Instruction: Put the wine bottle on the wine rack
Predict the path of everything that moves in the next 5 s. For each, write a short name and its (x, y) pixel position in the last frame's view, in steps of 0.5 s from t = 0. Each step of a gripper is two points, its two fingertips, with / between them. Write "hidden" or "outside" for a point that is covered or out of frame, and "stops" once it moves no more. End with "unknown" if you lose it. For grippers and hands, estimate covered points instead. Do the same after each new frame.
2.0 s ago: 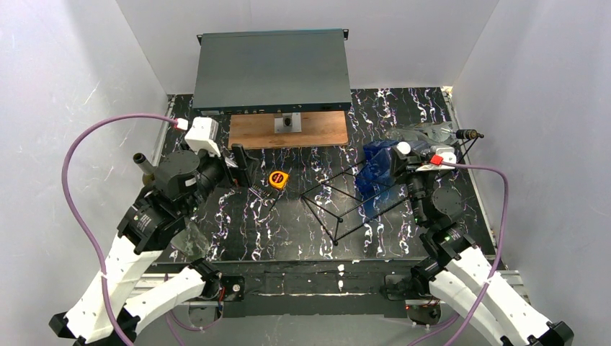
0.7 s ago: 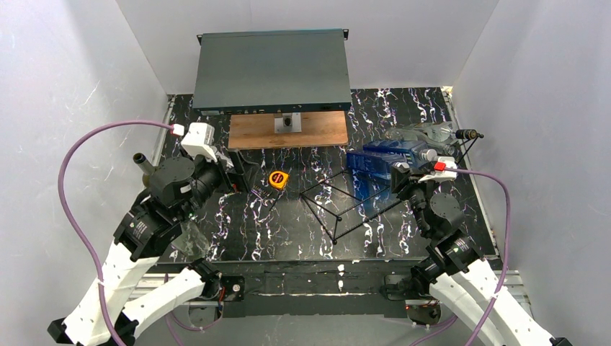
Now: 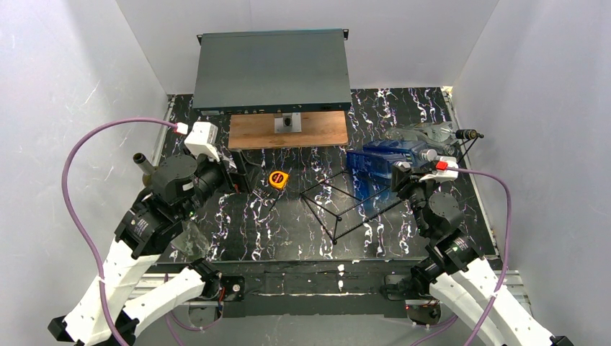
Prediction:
clear glass bottle: (182, 232) (182, 232) (182, 232) (182, 232) (182, 232) (182, 232) (182, 232) (183, 232) (192, 228) (210, 222) (241, 218)
robot's left gripper: (230, 160)/(260, 166) (230, 160)/(260, 167) (232, 160)/(261, 167) (231, 160)/(261, 167) (224, 160)/(254, 167) (181, 167)/(218, 173) (140, 207)/(178, 200) (161, 210)/(186, 204) (164, 206)/(184, 201) (170, 203)/(179, 202) (213, 186)/(221, 188)
robot's right gripper: (394, 165)/(406, 167) (393, 167)/(406, 167) (394, 167)/(407, 167) (397, 167)/(424, 170) (398, 162)/(430, 165) (389, 153)/(421, 152) (380, 149)/(411, 146) (378, 148)/(410, 145) (379, 147)/(410, 144) (376, 149)/(407, 145) (357, 148)/(385, 139)

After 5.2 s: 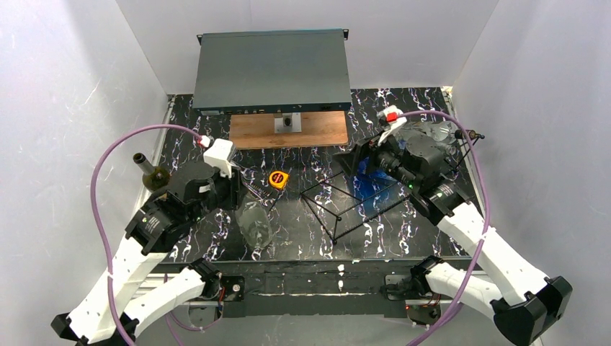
clear glass bottle: (251, 219) (266, 223) (272, 228) (275, 229) (275, 229) (280, 220) (288, 204) (297, 175) (314, 158) (332, 145) (340, 155)
robot's left gripper: (239, 183)/(247, 186) (257, 187)/(263, 191) (261, 189)/(269, 196) (258, 184)/(276, 203) (205, 163)/(236, 178) (196, 176)/(229, 183) (207, 187)/(238, 193) (216, 185)/(246, 194) (222, 186)/(251, 196) stops
robot's right gripper: (333, 155)/(355, 142) (286, 201)/(300, 177) (275, 210)/(287, 184) (270, 218)/(281, 191) (259, 219)/(270, 196) (264, 203)/(271, 193) (279, 169)/(287, 162) (294, 139)/(304, 134) (310, 125)/(320, 120) (334, 115)/(346, 110) (338, 127)/(349, 123)

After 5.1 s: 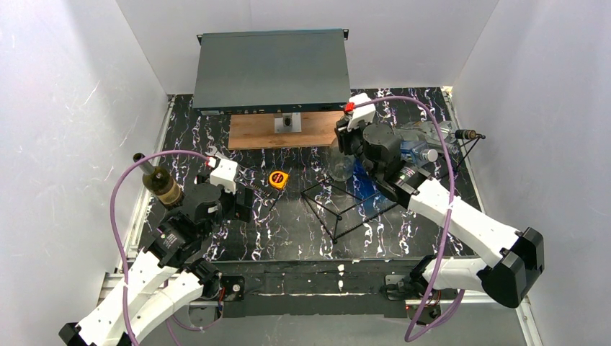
clear glass bottle: (341, 157) (340, 163) (343, 168) (345, 170) (347, 174) stops
robot's left gripper: (225, 186)/(254, 197) (225, 186)/(254, 197) (226, 185)/(254, 196) (225, 185)/(253, 196) (224, 185)/(253, 196) (225, 185)/(253, 196) (224, 185)/(252, 196) (192, 172)/(227, 177) (144, 158)/(182, 152) (119, 169)/(149, 150) (125, 172)/(146, 154)
robot's right gripper: (338, 127)/(349, 123) (338, 140)/(349, 136) (346, 149)/(357, 144) (351, 154)/(362, 150) (358, 170)/(369, 167) (360, 181)/(371, 179) (356, 182)/(376, 177) (348, 170)/(376, 162) (353, 166)/(381, 157) (357, 166)/(385, 156) (358, 166)/(387, 156)

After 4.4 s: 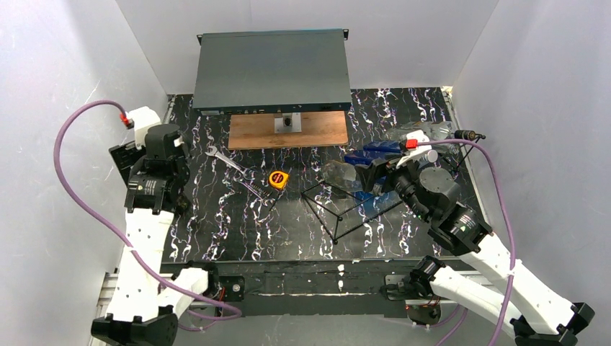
dark wine bottle with brown label: (165, 186) (166, 187) (168, 189) (180, 191) (233, 200) (265, 210) (278, 219) stops
robot's left gripper: (126, 167)/(161, 153) (120, 172)/(146, 151) (136, 165)/(142, 159) (162, 161)/(169, 157) (228, 163)/(234, 164) (276, 186)/(281, 190) (285, 189)/(290, 194) (273, 180)/(293, 203) (232, 164)/(261, 183) (195, 179)/(228, 186) (200, 189)/(232, 196)
robot's right gripper: (356, 165)/(385, 155) (357, 166)/(386, 156) (358, 165)/(387, 155) (357, 164)/(386, 154) (356, 164)/(384, 154) (344, 168)/(371, 157) (341, 168)/(367, 156) (330, 169)/(355, 156) (298, 185)/(316, 164) (270, 211)/(283, 184) (266, 203)/(280, 182)

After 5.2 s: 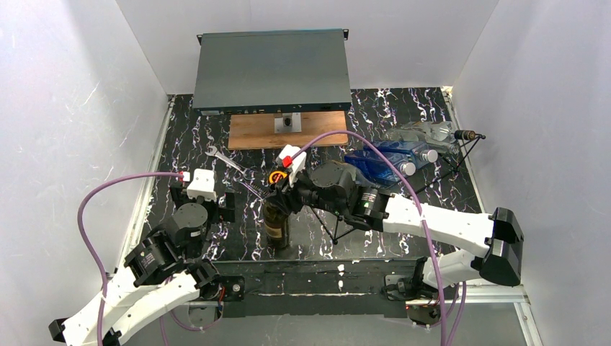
dark wine bottle with brown label: (277, 222) (273, 209) (286, 180) (299, 171) (310, 172) (317, 174) (323, 181) (326, 185) (330, 189) stops
robot's right gripper: (266, 198)/(273, 188) (264, 190)/(271, 181) (278, 151)/(287, 144) (301, 134)/(311, 128) (313, 141)/(323, 135) (317, 154)/(326, 148) (324, 163)/(333, 157) (330, 173)/(339, 166) (336, 181)/(345, 174) (342, 183)/(351, 177) (342, 185)/(351, 180)

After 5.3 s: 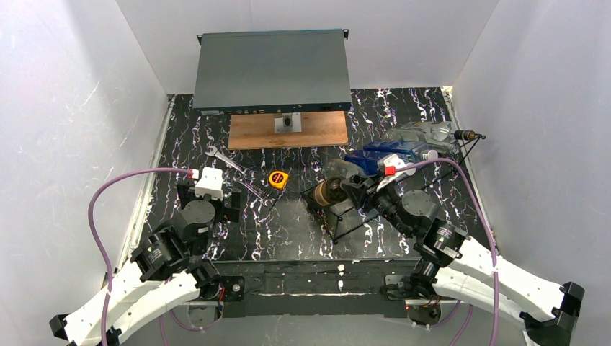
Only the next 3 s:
robot's left gripper: (204, 186)/(236, 193) (204, 186)/(236, 194) (204, 186)/(236, 194) (195, 174)/(229, 181) (148, 162)/(182, 169) (116, 167)/(151, 174) (117, 167)/(153, 172)
robot's right gripper: (342, 185)/(351, 180) (336, 201)/(348, 192) (335, 202)/(358, 188) (346, 167)/(377, 155) (392, 136)/(430, 128) (420, 133)/(459, 127) (407, 134)/(446, 127)

